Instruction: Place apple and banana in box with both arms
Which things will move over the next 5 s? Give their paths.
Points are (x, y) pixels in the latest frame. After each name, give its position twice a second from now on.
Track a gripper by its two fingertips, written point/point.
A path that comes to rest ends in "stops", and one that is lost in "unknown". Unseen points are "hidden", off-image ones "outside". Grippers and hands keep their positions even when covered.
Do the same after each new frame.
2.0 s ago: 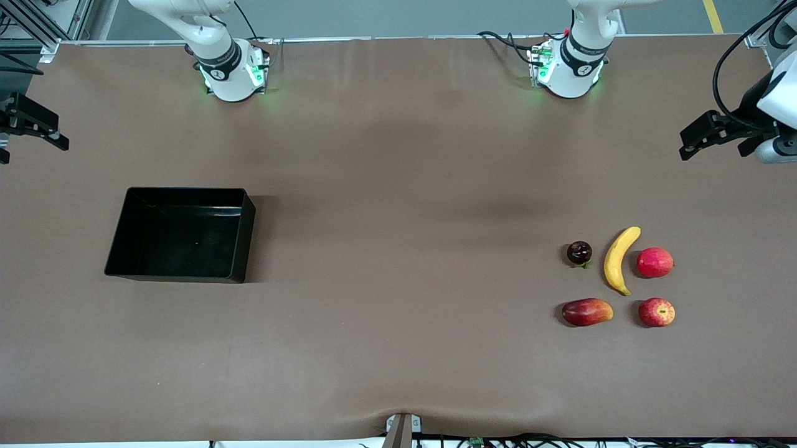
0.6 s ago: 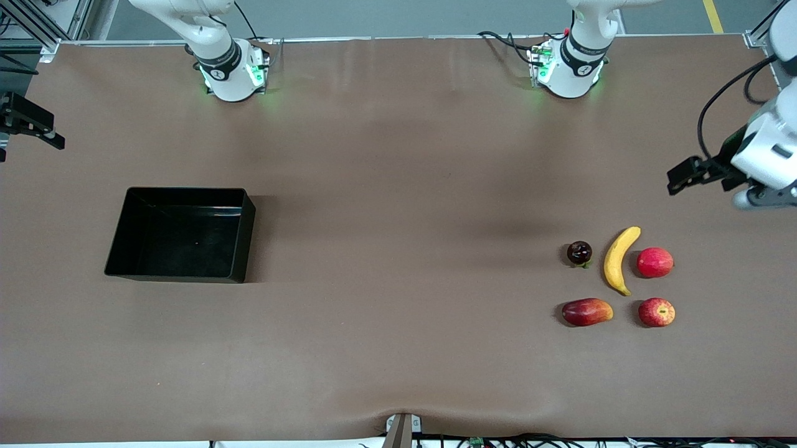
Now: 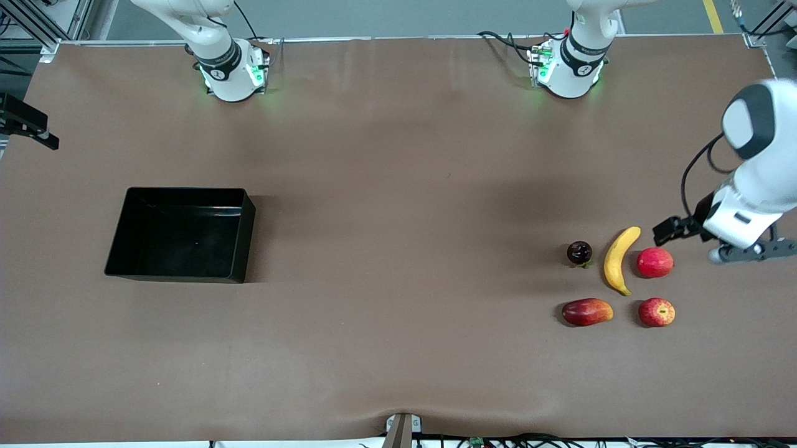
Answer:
black box: (181, 234) (181, 234) (181, 234) (181, 234) (181, 234) (181, 234) (181, 229) (185, 223) (212, 225) (267, 230) (335, 235)
red-yellow apple: (656, 312) (656, 312) (656, 312) (657, 313) (658, 313) (660, 313) (659, 307) (652, 297) (612, 280) (593, 265) (563, 254)
robot's left gripper: (658, 244)/(700, 239) (650, 279)/(691, 276) (651, 302)/(691, 301) (651, 319)/(689, 317) (644, 317)/(681, 316) (650, 317)/(677, 316) (657, 323)/(686, 323) (640, 300)/(670, 300) (603, 287)/(632, 284) (582, 272)/(611, 267) (555, 263)/(582, 254)
robot's right gripper: (1, 157)/(56, 146) (23, 182)/(71, 173) (46, 216)/(87, 211) (64, 242)/(101, 240) (92, 256)/(125, 252) (95, 254)/(123, 249) (119, 245)/(122, 244) (118, 246)/(120, 246) (145, 245)/(147, 244) (201, 242)/(203, 242) (272, 242)/(274, 243)

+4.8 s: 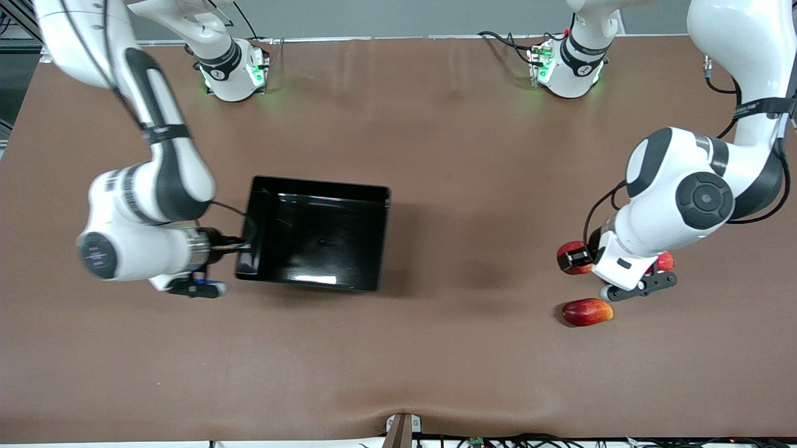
black box: (314, 234) (380, 236) (410, 236) (430, 225) stops
red-yellow apple: (574, 258) (540, 246) (517, 239) hidden hidden hidden hidden hidden hidden (456, 207) (456, 207)
robot's left gripper: (565, 266)/(593, 259) (532, 256)/(558, 245) (508, 249)/(533, 237) (468, 241)/(491, 227) (455, 226)/(476, 213) (454, 218)/(475, 206) (449, 216)/(469, 205) (443, 220)/(471, 204) (448, 235)/(479, 218) (530, 261)/(568, 250) (588, 258)/(628, 260)
robot's right gripper: (246, 242)/(248, 242) (314, 243)/(316, 243) (347, 239)/(349, 240) (367, 234)/(370, 234) (347, 237)/(374, 239) (295, 242)/(332, 247) (216, 236)/(257, 246) (144, 199)/(190, 213) (89, 167)/(135, 181) (73, 151)/(124, 157) (43, 156)/(96, 157)

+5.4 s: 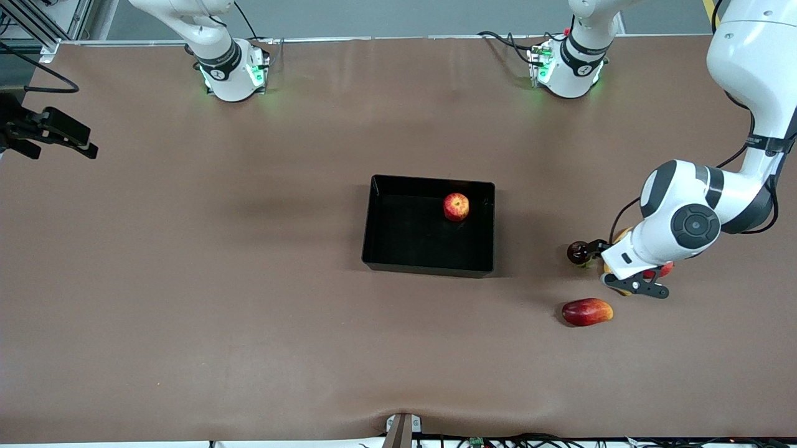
yellow banana: (618, 260) (618, 260) (618, 260) (618, 259) (619, 258) (611, 251) (572, 240) (517, 233) (466, 231) (428, 232) (409, 228)
robot's left gripper: (595, 256)/(632, 264) (601, 258)/(634, 267) (598, 259)/(624, 267) (603, 258)/(619, 263) (609, 259)/(623, 263) (593, 248)/(608, 252) (564, 236)/(580, 239) (493, 232)/(509, 234) (450, 233)/(465, 233) (408, 237)/(422, 237) (395, 234)/(409, 234)
robot's right gripper: (41, 154)/(94, 154) (31, 153)/(85, 149) (23, 151)/(78, 144) (22, 151)/(77, 143) (19, 150)/(74, 142) stops

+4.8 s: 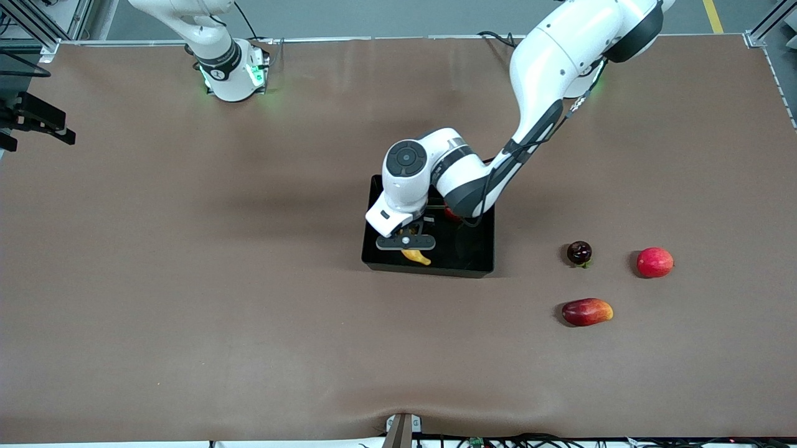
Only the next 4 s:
robot's left gripper: (398, 235)/(411, 235) (389, 231)/(402, 231) (390, 233)/(404, 232) (397, 252)/(433, 248) (494, 257)/(538, 247) (619, 239)/(672, 232) (689, 188)/(750, 184) (693, 159)/(752, 153) (679, 131)/(736, 127)

